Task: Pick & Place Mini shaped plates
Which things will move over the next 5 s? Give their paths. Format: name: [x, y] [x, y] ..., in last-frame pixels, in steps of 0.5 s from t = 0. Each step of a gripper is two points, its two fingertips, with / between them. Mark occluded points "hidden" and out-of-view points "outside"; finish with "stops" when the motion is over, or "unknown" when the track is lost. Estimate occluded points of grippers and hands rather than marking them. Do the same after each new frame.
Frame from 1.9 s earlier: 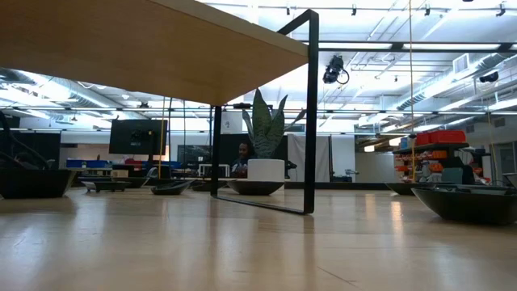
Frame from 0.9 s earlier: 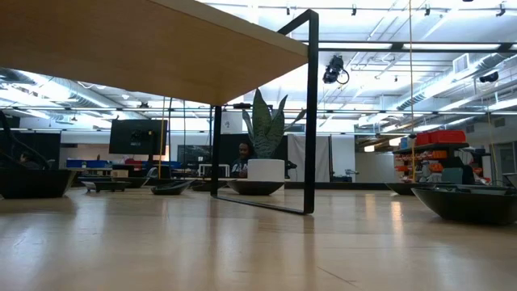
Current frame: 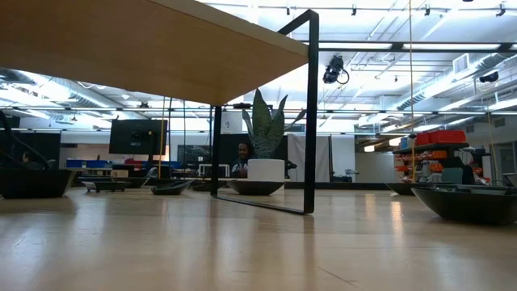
robot's left gripper: outside outside outside outside outside outside outside outside outside [168, 1]/outside [179, 17]/[178, 17]

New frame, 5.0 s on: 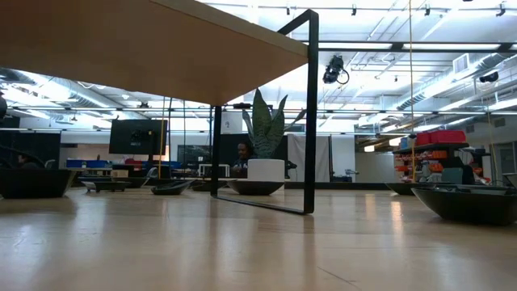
robot's left gripper: [179, 17]/[178, 17] [177, 36]/[180, 29] [177, 36]/[183, 27] [178, 35]/[183, 25] [182, 39]/[187, 29] [207, 71]/[210, 63] [224, 115]/[228, 106] [235, 148]/[242, 136] [237, 171]/[243, 161] [235, 192]/[242, 183] [234, 192]/[240, 186]
robot's right gripper: outside outside outside [358, 7]/[364, 23] [329, 37]/[336, 54] [336, 20]/[341, 39] outside/[343, 16] stops

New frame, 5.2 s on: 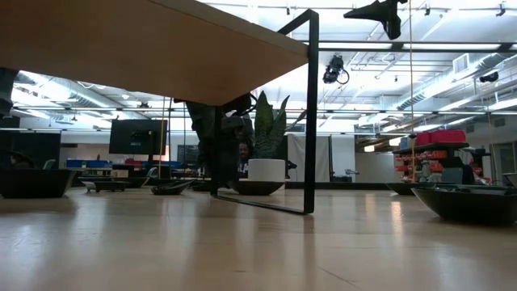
black shallow bowl: [255, 188] [257, 188] [257, 187] [260, 178] [265, 145] [263, 112] hidden hidden hidden hidden hidden
robot's left gripper: [234, 192]/[240, 187] [236, 191]/[239, 188] [237, 189]/[238, 189] [240, 181]/[240, 181] [242, 153]/[242, 153] [239, 80]/[239, 80] [212, 19]/[212, 19] outside outside outside [29, 5]/[29, 5]

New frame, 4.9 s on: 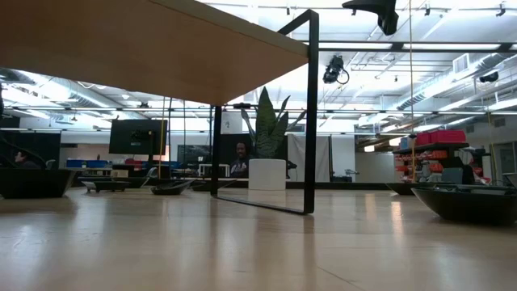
robot's left gripper: outside [26, 29]/[26, 29] [30, 35]/[21, 27] [44, 29]/[22, 7] [121, 52]/[114, 43] [115, 78]/[110, 70] [90, 128]/[79, 117] [88, 169]/[81, 164] [88, 169]/[92, 164] [104, 169]/[99, 163] [113, 168]/[89, 166]

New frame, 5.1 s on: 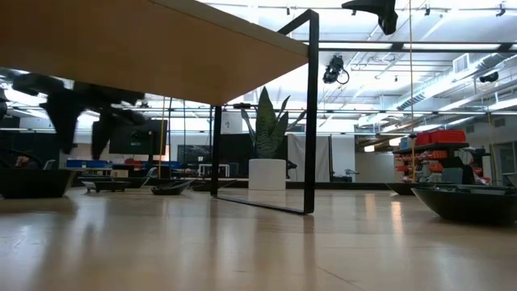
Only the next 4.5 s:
black square dish: [34, 184] [34, 184] [34, 184] [33, 183] [29, 183] [34, 177] [79, 129] hidden hidden hidden
robot's left gripper: [100, 169]/[74, 165] [92, 168]/[66, 163] [82, 188]/[58, 182] [74, 194]/[58, 189] [67, 192]/[65, 192] [69, 184]/[68, 184] [112, 137]/[112, 137] [157, 63]/[157, 63] outside outside

